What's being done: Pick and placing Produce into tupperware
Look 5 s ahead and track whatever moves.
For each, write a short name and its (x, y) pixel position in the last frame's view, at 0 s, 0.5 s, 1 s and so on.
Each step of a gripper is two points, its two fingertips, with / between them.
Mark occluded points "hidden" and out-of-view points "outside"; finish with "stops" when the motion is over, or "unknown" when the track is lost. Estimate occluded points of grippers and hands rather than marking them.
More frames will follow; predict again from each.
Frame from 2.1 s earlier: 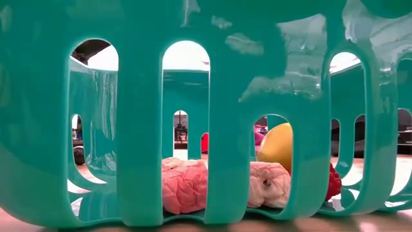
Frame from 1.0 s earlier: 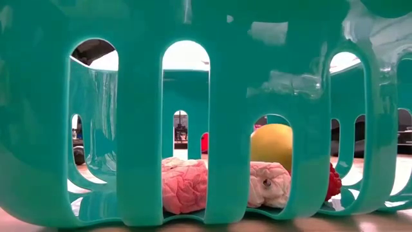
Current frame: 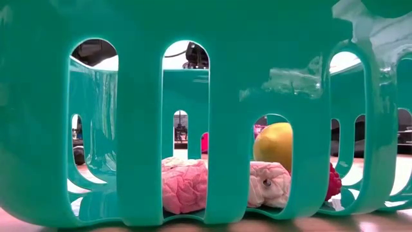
red apple: (212, 143) (212, 143) (212, 143) (212, 143) (212, 143) (212, 143) (212, 143) (212, 143) (212, 142) (212, 117) (210, 68)
yellow lemon: (281, 149) (276, 149) (276, 149) (271, 149) stops
black robot gripper: (198, 124)/(232, 124) (197, 129)/(231, 129) (196, 134)/(230, 134) (196, 136)/(230, 136) (196, 137)/(230, 137) (196, 140)/(230, 140) (197, 143)/(229, 143) (199, 144)/(225, 144) (200, 142)/(223, 142) (200, 117)/(223, 117) (198, 58)/(224, 58)

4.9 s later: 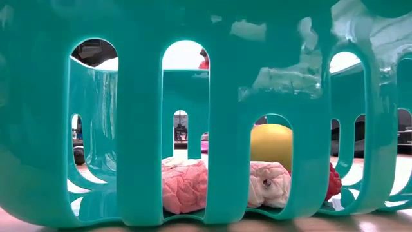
red apple: (210, 68) hidden hidden (185, 57) (176, 68) (135, 121) (117, 142) stops
black robot gripper: (198, 68)/(223, 68) (194, 16)/(224, 16) outside (160, 53)/(212, 53) (156, 50)/(214, 50) (151, 30)/(217, 30) outside outside outside outside outside

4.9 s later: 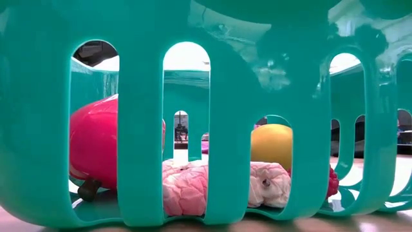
black robot gripper: outside outside outside (58, 103)/(100, 103) (74, 139)/(116, 139) (87, 151)/(126, 151) (92, 152)/(122, 152) (97, 144)/(120, 144) (108, 93)/(133, 93) (127, 40)/(154, 40) (149, 32)/(177, 36)

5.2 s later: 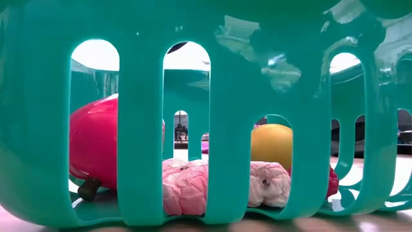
strawberry with green leaves: (173, 31) (176, 49) (159, 73) (237, 147) stops
pink and white lychee: (182, 188) (182, 188) (158, 182) (154, 180) stops
pink and white lychee: (264, 184) (264, 184) (230, 181) (225, 180) stops
red raspberry: (313, 180) (313, 180) (294, 179) (289, 178) stops
black robot gripper: (158, 34)/(185, 41) (158, 54)/(189, 64) (136, 75)/(176, 79) (139, 60)/(196, 60) (119, 59)/(172, 59) (89, 90)/(138, 90) (68, 135)/(113, 135) (67, 152)/(109, 152) (67, 160)/(108, 160) (67, 159)/(104, 159) (68, 161)/(90, 161)

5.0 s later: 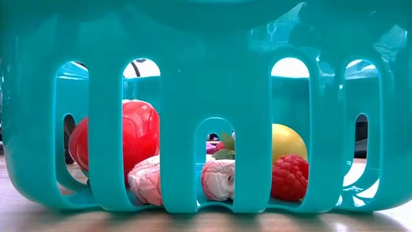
dark berry: (79, 155) (79, 155) hidden hidden hidden hidden (192, 162) hidden hidden hidden hidden
black robot gripper: (68, 161)/(90, 161) (68, 161)/(89, 161) (68, 155)/(89, 155) (80, 115)/(101, 115) (100, 55)/(122, 55) (124, 66)/(156, 66) (148, 76)/(189, 76) (155, 89)/(199, 89) (151, 103)/(192, 103) (147, 117)/(186, 117) (147, 134)/(185, 134)

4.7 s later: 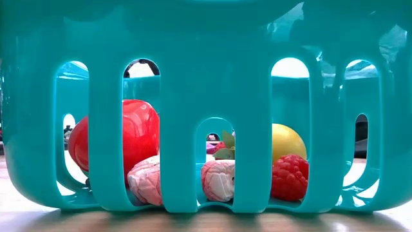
black robot gripper: (145, 122)/(183, 122) (148, 142)/(185, 142) (156, 153)/(189, 153) (160, 156)/(188, 156) (162, 155)/(185, 155) (162, 151)/(182, 151) (160, 118)/(180, 118) (161, 55)/(183, 55) (164, 29)/(188, 29) (167, 40)/(192, 40) (166, 58)/(200, 58)

